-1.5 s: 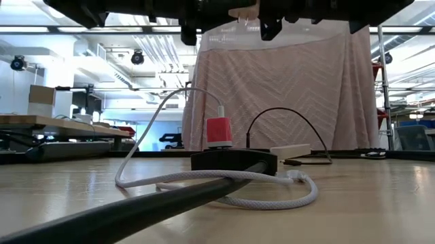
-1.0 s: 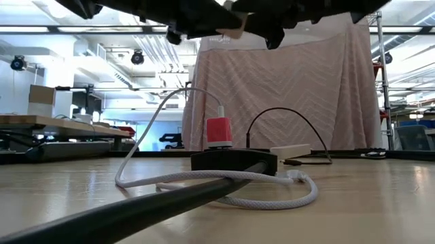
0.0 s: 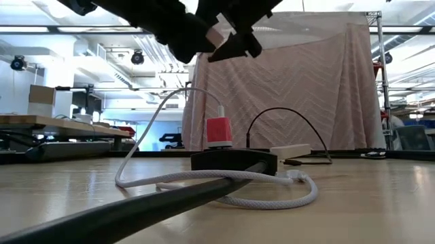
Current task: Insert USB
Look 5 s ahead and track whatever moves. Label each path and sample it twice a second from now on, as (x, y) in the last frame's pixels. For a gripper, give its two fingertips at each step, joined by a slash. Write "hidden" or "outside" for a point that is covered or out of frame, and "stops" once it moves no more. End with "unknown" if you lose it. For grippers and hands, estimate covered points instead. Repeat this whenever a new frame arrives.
small pink charger: (213, 38) (214, 40) (215, 42) (229, 55) (247, 73) (265, 93) (283, 113) (289, 128) (290, 133) (289, 134) (294, 135)
robot's left gripper: (207, 43)/(212, 47) (206, 43)/(211, 47) (204, 43)/(212, 49) (196, 35)/(207, 43) (177, 40)/(185, 43) (176, 43)/(183, 45) (176, 44)/(183, 46) (176, 46)/(183, 48) (174, 50)/(180, 52) stops
robot's right gripper: (186, 42)/(209, 61) (194, 42)/(209, 56) (195, 44)/(205, 54) (214, 50)/(223, 60) (238, 78)/(246, 84) (262, 99)/(270, 101) (280, 118)/(287, 117) (283, 135)/(288, 135) (285, 141)/(291, 141) (283, 143)/(289, 142) (288, 144)/(294, 144)

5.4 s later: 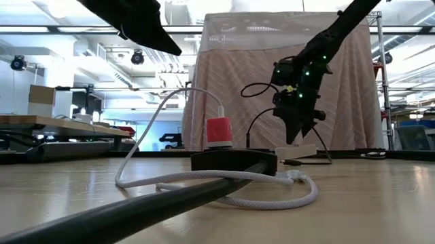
red and white charger: (219, 132) (219, 132) (219, 132) (219, 132) (219, 132) (219, 132) (219, 132) (219, 132) (215, 132) (212, 130) (210, 122)
black power strip: (234, 163) (234, 163) (234, 163) (234, 163) (234, 163) (234, 163) (234, 163) (234, 163) (230, 163) (226, 161) (219, 155)
robot's left gripper: (173, 51)/(180, 52) (173, 51)/(180, 52) (173, 51)/(180, 52) (173, 48)/(179, 49) (177, 40)/(182, 38) (184, 35)/(181, 25) (206, 63)/(208, 54) (226, 88)/(228, 82) (223, 135)/(219, 136) (221, 139)/(219, 140) (213, 118)/(212, 117)
robot's right gripper: (293, 151)/(300, 150) (290, 155)/(298, 153) (280, 134)/(292, 134) (310, 121)/(320, 120) (321, 150)/(330, 149) (319, 115)/(323, 114) (288, 72)/(287, 76) (246, 122)/(246, 124) (243, 157)/(243, 157) (245, 159)/(245, 159) (246, 162)/(246, 162)

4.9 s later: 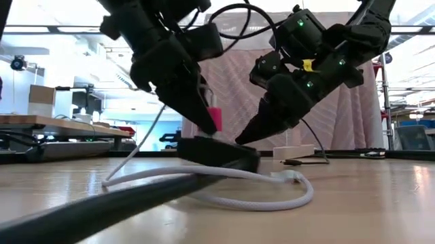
red and white charger: (210, 121) (212, 124) (217, 129) (213, 133) (216, 101) (180, 93) (119, 101) (95, 109) (115, 104) (145, 76) (159, 45)
black power strip: (219, 155) (220, 156) (230, 161) (228, 163) (227, 163) (228, 163) (232, 163) (225, 164) (222, 164) (225, 165) (226, 165)
white braided cable: (211, 173) (212, 172) (214, 173) (215, 176) (225, 171) (233, 169) (239, 167) (230, 170) (222, 175) (218, 176) (217, 174)
thin black cable: (287, 133) (281, 134) (279, 134) (275, 137) (273, 137) (272, 136) (274, 135) (277, 133) (280, 132) stops
robot's left gripper: (216, 122)/(215, 121) (213, 121)/(213, 120) (223, 134)/(223, 133) (222, 129)/(222, 129) (227, 100)/(231, 98) (163, 85)/(167, 83) (101, 97)/(110, 97) (96, 117)/(104, 117) (117, 111)/(124, 109) (152, 81)/(156, 74) (166, 47)/(168, 36)
robot's right gripper: (245, 160)/(245, 160) (238, 156)/(238, 156) (208, 139)/(208, 139) (206, 173)/(206, 173) (206, 172)/(206, 172) (206, 172)/(206, 172) (208, 167)/(208, 167) (209, 159)/(209, 159) (201, 108)/(201, 108) (172, 66)/(175, 66) (161, 32)/(170, 28)

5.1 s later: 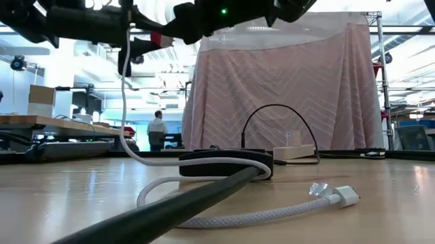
red and white charger: (162, 39) (163, 38) (165, 36) (166, 35) (165, 35) (162, 29) (158, 20) hidden hidden hidden hidden
black power strip: (226, 165) (227, 165) (227, 165) (228, 165) (228, 165) (228, 165) (228, 165) (206, 162) (190, 161) (184, 163) (191, 163)
white braided cable: (217, 174) (216, 175) (215, 176) (214, 177) (214, 178) (218, 178) (224, 176) (199, 136) (192, 119) (205, 124) (219, 116)
thin black cable: (281, 131) (281, 131) (281, 131) (281, 131) (281, 131) (281, 131) (281, 131) (277, 132) (269, 133) (260, 134) (260, 134)
robot's left gripper: (168, 44)/(170, 34) (176, 29)/(176, 17) (175, 41)/(176, 20) (169, 42)/(169, 25) (171, 45)/(171, 26) (174, 51)/(174, 34) (166, 27)/(166, 14) outside outside outside outside
robot's right gripper: (161, 30)/(171, 26) (162, 27)/(171, 23) (165, 41)/(170, 37) (161, 39)/(164, 36) (161, 41)/(163, 38) (161, 44)/(163, 41) (202, 19)/(198, 14) outside outside outside (227, 27)/(213, 48)

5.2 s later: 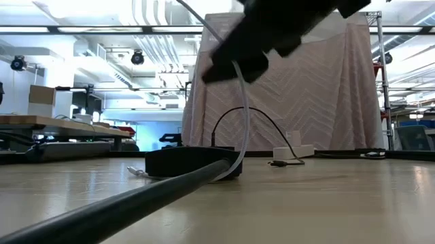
red and white charger: hidden hidden hidden hidden (122, 53) (96, 97) (105, 118) (112, 123) (113, 116) (105, 121) (97, 127)
black power strip: (194, 163) (205, 159) (205, 166) stops
white braided cable: (224, 113) (236, 111) (224, 74) (163, 64) (92, 126) (66, 138) (70, 144) (80, 146) (80, 144) (79, 145) (77, 147)
robot's left gripper: outside outside outside outside (121, 66)/(128, 64) (93, 105)/(102, 105) (101, 124)/(109, 124) (110, 130)/(118, 130) (106, 111)/(111, 111) (98, 122)/(105, 123) (88, 128)/(95, 131)
robot's right gripper: (217, 62)/(207, 80) (255, 70)/(255, 71) outside (176, 36)/(176, 36) (169, 70)/(173, 73) (191, 62)/(189, 68) (223, 97)/(216, 98) (239, 117)/(236, 112) (189, 62)/(194, 59) (188, 64)/(189, 68) (215, 98)/(212, 102)

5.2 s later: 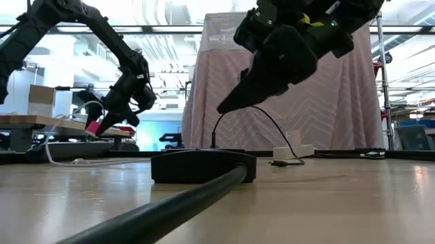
red and white charger: (93, 129) (90, 131) (94, 135) (103, 131) (108, 123) (106, 126) (90, 126) (98, 129) (101, 132) (104, 136) (106, 138)
dark grey power strip: (69, 151) (69, 151) (93, 151) (106, 151) (99, 152) (99, 152) (99, 152) (99, 152) (100, 153) stops
robot's left gripper: (88, 130)/(95, 134) (84, 130)/(91, 134) (85, 136)/(91, 140) (98, 137)/(105, 140) (103, 128)/(113, 129) (103, 130)/(113, 129) (84, 130)/(94, 131) (93, 133)/(104, 133) (102, 137)/(112, 137) (103, 144)/(113, 143) (93, 151)/(103, 151)

